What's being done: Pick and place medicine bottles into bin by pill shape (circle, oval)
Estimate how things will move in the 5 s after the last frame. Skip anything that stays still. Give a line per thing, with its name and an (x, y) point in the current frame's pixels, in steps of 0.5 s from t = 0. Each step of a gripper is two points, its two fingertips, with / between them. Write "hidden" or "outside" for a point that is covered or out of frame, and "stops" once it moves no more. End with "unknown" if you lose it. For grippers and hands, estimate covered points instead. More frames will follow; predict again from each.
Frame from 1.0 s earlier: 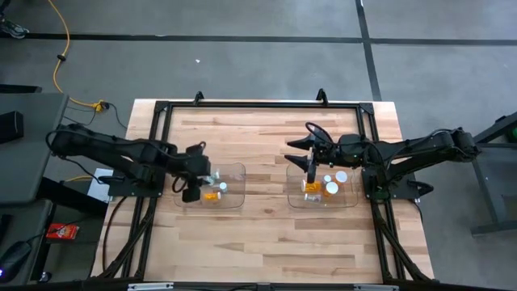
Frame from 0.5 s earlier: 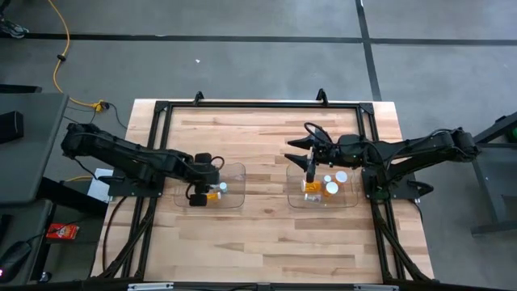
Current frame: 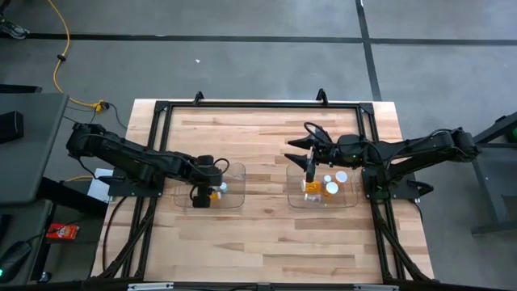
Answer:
robot's left gripper: (215, 183)/(214, 190) (215, 178)/(214, 188) (219, 137)/(220, 148) (225, 135)/(225, 144) (226, 138)/(226, 148) (226, 138)/(226, 148) (220, 143)/(219, 150) (205, 156)/(205, 156) (199, 166)/(199, 166) (202, 168)/(202, 168) (203, 168)/(203, 168)
robot's right gripper: (285, 154)/(288, 143) (285, 154)/(288, 143) (285, 154)/(288, 143) (285, 155)/(288, 143) (285, 155)/(288, 143) (285, 155)/(288, 143) (285, 154)/(288, 143) (285, 154)/(288, 143) (286, 149)/(286, 149) (289, 167)/(289, 167) (316, 167)/(316, 167)

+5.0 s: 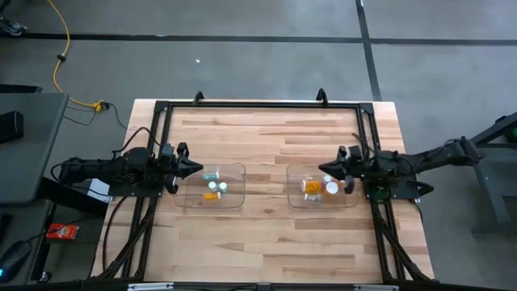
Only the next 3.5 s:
robot's right gripper: (316, 167)/(316, 167) (327, 169)/(327, 169) stops

